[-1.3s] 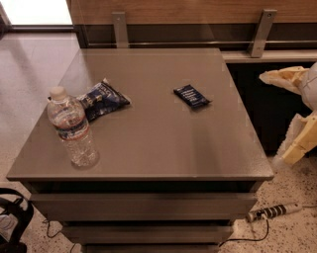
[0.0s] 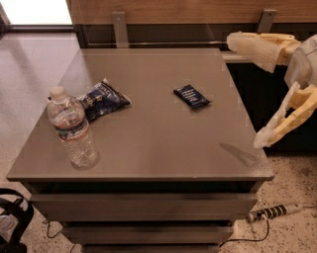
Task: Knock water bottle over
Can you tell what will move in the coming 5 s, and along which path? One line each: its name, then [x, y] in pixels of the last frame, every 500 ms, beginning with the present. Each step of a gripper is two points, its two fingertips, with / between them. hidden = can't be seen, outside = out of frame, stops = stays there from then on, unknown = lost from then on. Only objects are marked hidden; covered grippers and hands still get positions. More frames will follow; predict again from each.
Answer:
robot gripper: [229, 41]/[258, 143] [223, 46]/[248, 142] [210, 68]/[225, 142] [191, 78]/[201, 144] [170, 85]/[176, 147] [151, 88]/[154, 150] [137, 88]/[136, 153] [125, 87]/[121, 154] [108, 87]/[100, 158] [105, 89]/[96, 159] [96, 90]/[86, 160]

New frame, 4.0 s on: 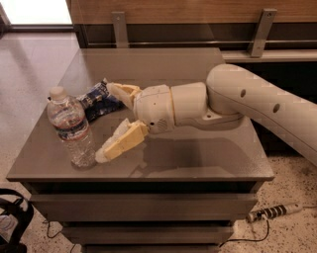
clear plastic water bottle: [73, 128] [73, 128] [73, 128] [73, 128] [73, 128] [70, 128] [69, 128] [72, 127] [84, 121] [96, 114] [108, 111]
robot gripper: [108, 87]/[100, 158] [105, 89]/[96, 159] [96, 90]/[86, 160] [84, 95]/[73, 156] [74, 107]/[64, 141] [72, 109]/[61, 138] [71, 110]/[60, 138] [73, 108]/[62, 136] [85, 101]/[76, 130] [96, 96]/[88, 124] [106, 95]/[100, 121]

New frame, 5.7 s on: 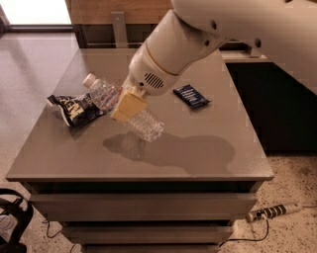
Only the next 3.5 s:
clear plastic water bottle: [124, 109] [125, 116] [123, 125] [118, 135] [109, 141] stops
robot gripper: [118, 96]/[116, 118] [122, 104]/[118, 126] [120, 114]/[116, 136] [115, 125]/[112, 148] [107, 133]/[105, 156] stops

